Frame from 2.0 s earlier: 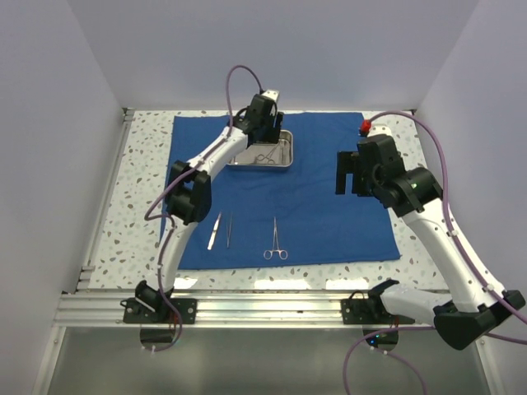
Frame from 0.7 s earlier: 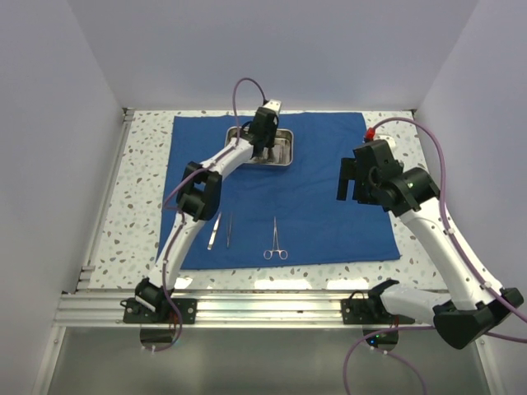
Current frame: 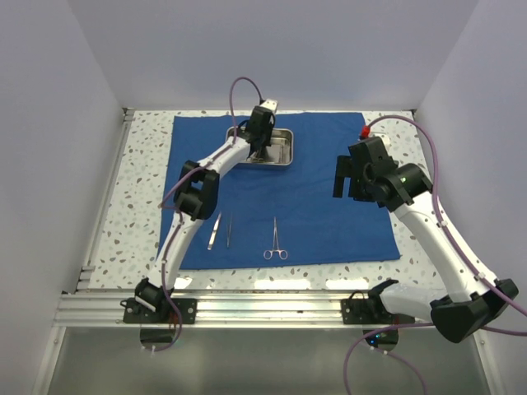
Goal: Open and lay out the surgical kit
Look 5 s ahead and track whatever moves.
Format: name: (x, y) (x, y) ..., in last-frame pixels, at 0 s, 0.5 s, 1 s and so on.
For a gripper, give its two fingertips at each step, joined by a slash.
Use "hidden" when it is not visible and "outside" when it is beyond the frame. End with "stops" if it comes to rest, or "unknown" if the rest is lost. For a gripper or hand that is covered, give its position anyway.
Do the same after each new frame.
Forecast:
steel tray: (259, 146) (259, 146) (259, 146) (259, 146) (259, 148) (260, 148) (255, 145) (252, 146) (253, 141) (250, 160) (252, 163)
small ring-handled forceps: (259, 154) (250, 135) (254, 125) (255, 123) hidden hidden hidden hidden hidden (255, 123) hidden
flat steel scalpel handle: hidden (235, 149) (235, 149) (235, 149) (235, 151) hidden (230, 152) (228, 152) hidden (227, 163) (227, 170)
steel scissors: (282, 151) (282, 151) (282, 151) (282, 151) (282, 152) (282, 152) (276, 148) (274, 148) (276, 142) (274, 163) (276, 165)
robot's left gripper: (264, 139)/(264, 139) (252, 113)/(252, 113) (247, 104)/(247, 104) (231, 113)/(256, 112) (233, 121)/(254, 117) (254, 117)/(274, 117) (245, 121)/(252, 119) (242, 125)/(249, 124) (243, 107)/(248, 106) (252, 127)/(252, 127) (242, 129)/(263, 127)
robot's right gripper: (340, 190)/(374, 193) (337, 187)/(370, 189) (332, 181)/(365, 182) (327, 178)/(359, 178) (334, 187)/(367, 187) (332, 193)/(365, 192) (327, 182)/(360, 179) (328, 182)/(361, 179) (332, 180)/(365, 178) (333, 181)/(367, 180) (333, 184)/(367, 183)

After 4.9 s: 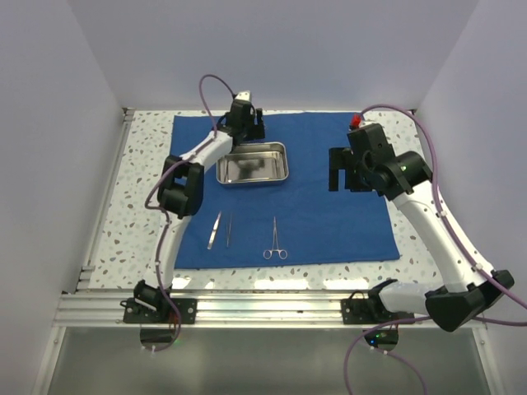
robot's left gripper: (243, 134)/(262, 132) (236, 111)/(252, 112) (220, 157)/(235, 159) (224, 163)/(238, 165) (226, 173)/(239, 174) (225, 171)/(238, 171) (226, 167)/(238, 167) (239, 163)/(248, 162) (237, 165)/(246, 164) (227, 165)/(237, 165) (221, 155)/(238, 155)
robot's right gripper: (334, 183)/(367, 182) (331, 183)/(364, 183) (333, 187)/(366, 187) (338, 192)/(372, 192) (341, 193)/(375, 192) (340, 194)/(373, 191) (337, 193)/(370, 190) (336, 193)/(369, 190) (335, 193)/(368, 190) (334, 194)/(367, 190) (331, 194)/(364, 190)

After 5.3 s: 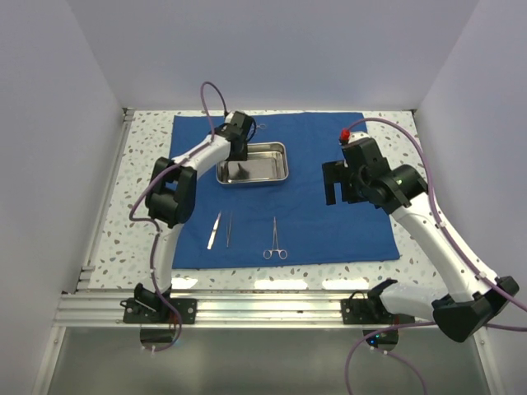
flat steel scalpel handle: (227, 170) (226, 170) (226, 169) (227, 161) (218, 154) (204, 213) (201, 232) (202, 236) stops
robot's left gripper: (221, 158)/(237, 158) (225, 160)/(238, 159) (225, 156)/(226, 156) (227, 149)/(227, 149) (224, 123)/(224, 123) (206, 195)/(206, 195) (193, 213)/(219, 213) (197, 182)/(225, 180) (224, 123)/(247, 120) (239, 119)/(258, 116) (256, 121)/(271, 116)
robot's right gripper: (330, 195)/(362, 190) (328, 197)/(360, 190) (326, 198)/(358, 190) (328, 194)/(361, 186) (318, 169)/(351, 162) (275, 124)/(306, 120) (248, 124)/(275, 120) (244, 109)/(268, 108) (281, 139)/(307, 139) (300, 167)/(328, 168) (306, 173)/(335, 173)

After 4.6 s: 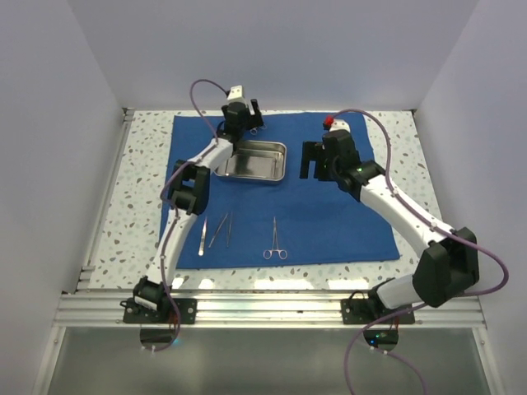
steel tray: (250, 160) (250, 160) (251, 160) (254, 165) (259, 174) (257, 174) (257, 174) (257, 174) (257, 174) (256, 173) (255, 170)
small ring-handled forceps: (255, 123) (261, 128) (265, 130) (283, 143) (316, 171) (324, 181) stops
steel scissors: (274, 165) (274, 165) (275, 165) (276, 172) (278, 186) (278, 187) (278, 187) (278, 187) (278, 187) (277, 186) (277, 182)
robot's left gripper: (242, 118)/(261, 115) (260, 122)/(273, 118) (264, 127)/(278, 120) (276, 134)/(287, 129) (323, 173)/(330, 170) (297, 145)/(311, 145) (247, 93)/(274, 96) (204, 126)/(230, 130) (207, 146)/(227, 149) (221, 150)/(231, 152) (228, 156)/(228, 156)
robot's right gripper: (302, 169)/(330, 170) (308, 172)/(338, 171) (318, 166)/(350, 163) (327, 164)/(359, 162) (328, 160)/(360, 158) (327, 152)/(360, 151) (315, 151)/(343, 153) (321, 160)/(345, 166) (325, 165)/(349, 171) (327, 171)/(351, 176) (332, 166)/(356, 172)

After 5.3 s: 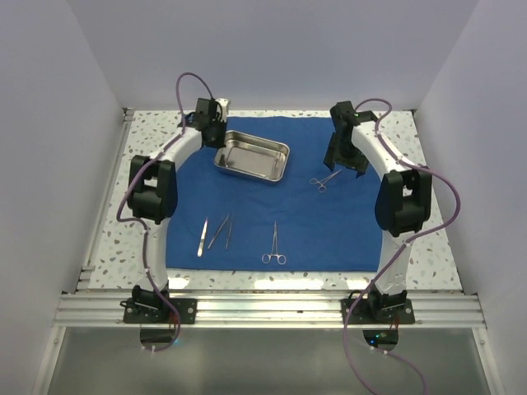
small ring-handled forceps: (324, 181) (324, 181) (324, 181) (325, 182) (327, 179) (320, 169) (291, 198) (290, 230) (284, 243) stops
steel scissors: (275, 163) (268, 153) stops
robot's left gripper: (222, 145)/(222, 145) (189, 141)/(213, 140) (182, 136)/(208, 135) (184, 147)/(208, 147) (185, 148)/(209, 147) (187, 148)/(210, 147) (185, 145)/(211, 144) (192, 139)/(219, 138) (202, 135)/(229, 135) (227, 133)/(252, 134) (243, 145)/(266, 147)
robot's right gripper: (334, 170)/(357, 176) (331, 171)/(348, 178) (334, 175)/(342, 179) (336, 176)/(338, 177) (336, 175)/(336, 175) (335, 149)/(335, 149) (298, 193)/(298, 193) (292, 216)/(293, 216) (279, 228)/(288, 229) (276, 186)/(306, 188) (313, 185)/(347, 187)

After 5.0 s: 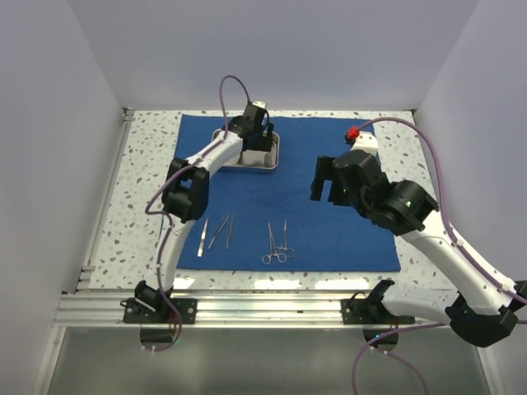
steel tray: (244, 150) (246, 150) (243, 150) (227, 152) (222, 154) stops
steel scissors: (268, 153) hidden (268, 154) (251, 155) (246, 156) (245, 156) (237, 142) (241, 155) (247, 177) (254, 200) (260, 222)
robot's left gripper: (243, 145)/(266, 147) (252, 148)/(274, 151) (252, 150)/(267, 151) (244, 151)/(250, 151) (246, 150)/(246, 150) (243, 150)/(243, 150) (238, 125)/(238, 125) (242, 147)/(242, 147) (263, 205)/(263, 205) (277, 222)/(277, 222) (269, 219)/(294, 216)
robot's right gripper: (313, 185)/(347, 187) (315, 190)/(349, 191) (317, 189)/(351, 190) (318, 189)/(352, 189) (319, 188)/(353, 189) (316, 188)/(350, 189) (316, 187)/(349, 188) (309, 176)/(342, 177) (298, 175)/(330, 175) (308, 182)/(339, 181) (311, 181)/(342, 181)

